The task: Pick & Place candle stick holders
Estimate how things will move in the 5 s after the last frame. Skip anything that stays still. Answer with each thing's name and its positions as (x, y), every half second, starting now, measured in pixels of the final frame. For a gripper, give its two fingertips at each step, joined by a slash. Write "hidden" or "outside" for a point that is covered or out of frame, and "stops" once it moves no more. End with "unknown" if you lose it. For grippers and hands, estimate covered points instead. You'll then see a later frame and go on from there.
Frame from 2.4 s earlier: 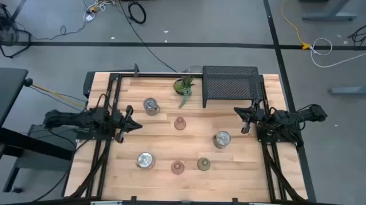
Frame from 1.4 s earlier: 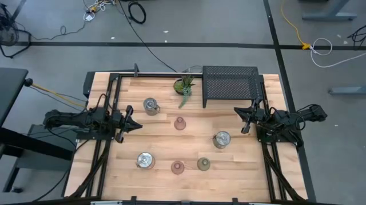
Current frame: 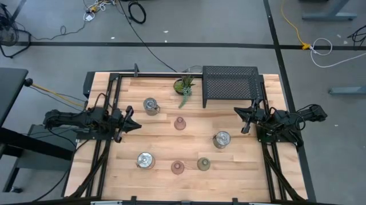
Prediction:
glass candle holder with silver top: (152, 106) (152, 106) (152, 106) (152, 106) (152, 106) (152, 106) (152, 106) (152, 106) (152, 106) (154, 105) (158, 102)
robot's left gripper: (142, 126)/(141, 127) (143, 121)/(143, 122) (142, 101)/(147, 111) (142, 103)/(149, 113) (142, 102)/(149, 112) (142, 104)/(149, 113) (141, 105)/(149, 114) (144, 103)/(152, 112) (148, 102)/(155, 111) (153, 101)/(161, 110) (152, 98)/(161, 105)

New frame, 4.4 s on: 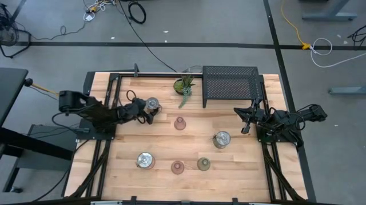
glass candle holder with silver top: (153, 106) (156, 102) (168, 98) (181, 94) (199, 81) (214, 69) (214, 66) (215, 66) (216, 68) stops
robot's left gripper: (151, 102)/(159, 110) (152, 98)/(160, 105) (158, 100)/(165, 108) (179, 84)/(186, 95) (200, 69)/(207, 79) (213, 63)/(220, 74) (210, 60)/(217, 69) (212, 61)/(219, 70) stops

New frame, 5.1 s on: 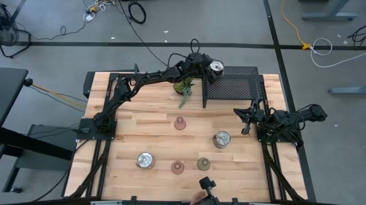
robot's left gripper: (214, 60)/(221, 71) (215, 62)/(221, 74) (198, 80)/(199, 97) (167, 111)/(170, 127) (151, 121)/(155, 136) (150, 123)/(154, 136) (152, 134)/(152, 148) (142, 155)/(135, 168) (133, 158)/(126, 173) (136, 157)/(133, 171) (136, 157)/(134, 171)

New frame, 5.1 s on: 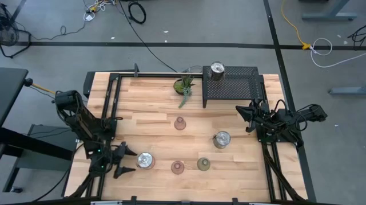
silver-topped candle holder with orange label: (146, 161) (146, 161) (146, 161) (149, 159) (151, 159) (154, 155) (155, 153) (157, 153) (159, 152) (161, 151) (165, 150)
robot's left gripper: (138, 156)/(135, 170) (139, 153)/(138, 168) (140, 153)/(139, 168) (145, 152)/(145, 166) (148, 152)/(150, 167) (151, 149)/(154, 163) (152, 147)/(155, 161) (154, 147)/(158, 161) (157, 146)/(160, 160) (159, 144)/(163, 158) (160, 147)/(162, 157)

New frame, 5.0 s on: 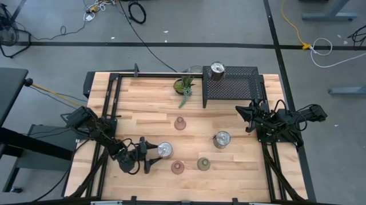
robot's left gripper: (160, 147)/(162, 157) (161, 151)/(162, 154) (162, 146)/(164, 158) (160, 134)/(164, 148) (156, 121)/(162, 135) (167, 136)/(169, 150) (163, 129)/(168, 141) (164, 133)/(168, 141) (164, 134)/(168, 142) (165, 140)/(167, 143) (165, 140)/(165, 140)

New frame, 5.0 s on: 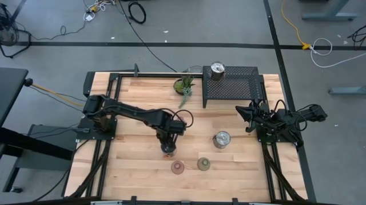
silver-topped candle holder with orange label: (169, 147) (173, 134) (177, 124) (179, 125) (180, 124) (180, 125) (181, 126) (184, 129) (189, 131) (190, 133) (185, 131)
robot's left gripper: (165, 140)/(165, 140) (169, 124)/(169, 124) (173, 114)/(173, 114) (174, 114)/(174, 114) (174, 114)/(174, 114) (174, 115)/(174, 115) (175, 115)/(175, 115) (180, 120)/(180, 120) (185, 121)/(185, 121) (186, 123)/(186, 123) (182, 121)/(182, 121)
robot's right gripper: (236, 107)/(236, 107) (236, 107)/(236, 107) (236, 107)/(236, 107) (234, 112)/(234, 112) (239, 109)/(239, 109) (239, 111)/(239, 111) (232, 123)/(232, 122) (230, 129)/(227, 118) (221, 131)/(219, 118) (202, 132)/(204, 116) (192, 138)/(192, 122)

